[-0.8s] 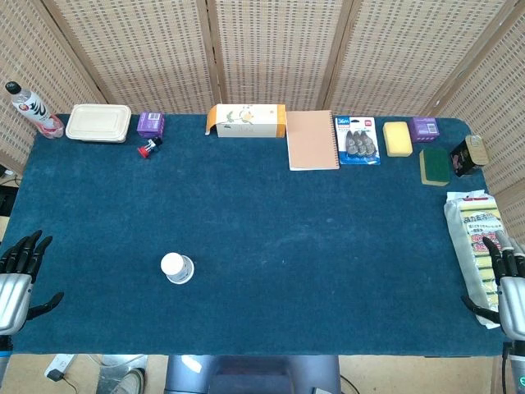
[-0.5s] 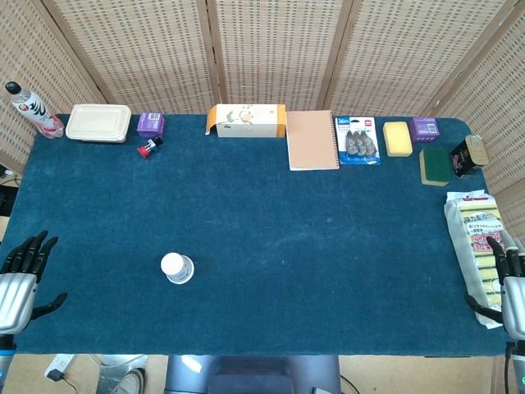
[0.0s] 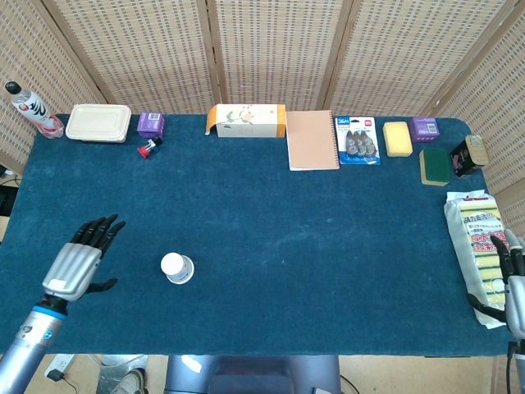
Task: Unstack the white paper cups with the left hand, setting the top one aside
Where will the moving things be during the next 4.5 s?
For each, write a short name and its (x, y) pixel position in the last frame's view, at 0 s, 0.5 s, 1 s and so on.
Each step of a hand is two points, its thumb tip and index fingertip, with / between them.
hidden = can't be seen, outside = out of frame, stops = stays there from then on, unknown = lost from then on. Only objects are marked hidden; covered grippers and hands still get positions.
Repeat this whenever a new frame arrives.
white paper cup: (176, 268) (176, 268) (176, 268) (176, 268) (176, 268) (174, 263) (167, 253) (145, 258) (141, 259) (146, 259)
left robot hand: (116, 280)/(125, 222) (153, 281)/(174, 230) (176, 282)/(195, 240) (174, 280)/(188, 246) (172, 277)/(181, 250) (168, 274)/(177, 248) (157, 267)/(166, 239) (138, 271)/(145, 242) (135, 271)/(141, 244) (141, 270)/(147, 243)

